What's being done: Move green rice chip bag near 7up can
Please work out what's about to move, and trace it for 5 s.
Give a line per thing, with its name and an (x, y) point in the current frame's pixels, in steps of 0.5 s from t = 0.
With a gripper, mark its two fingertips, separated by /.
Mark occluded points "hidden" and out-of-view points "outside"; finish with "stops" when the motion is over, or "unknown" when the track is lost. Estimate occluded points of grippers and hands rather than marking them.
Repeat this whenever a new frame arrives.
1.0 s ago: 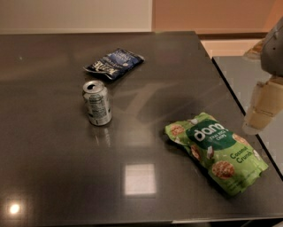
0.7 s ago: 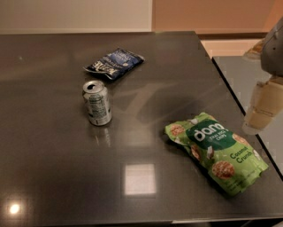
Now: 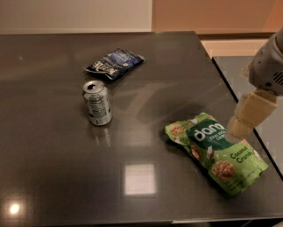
green rice chip bag: (218, 152) (218, 152) (218, 152) (218, 152) (218, 152) (210, 140) (201, 128) (184, 108) (171, 94) (159, 91) (152, 92)
robot gripper: (230, 139)/(243, 73) (219, 150)/(239, 86) (208, 160)/(236, 100) (213, 172)/(238, 120) (218, 179)/(236, 140) (212, 164)/(224, 139) (205, 150)/(212, 138) (189, 128)/(196, 117) (177, 111)/(184, 101) (165, 106)/(171, 96) (158, 106)/(164, 96)

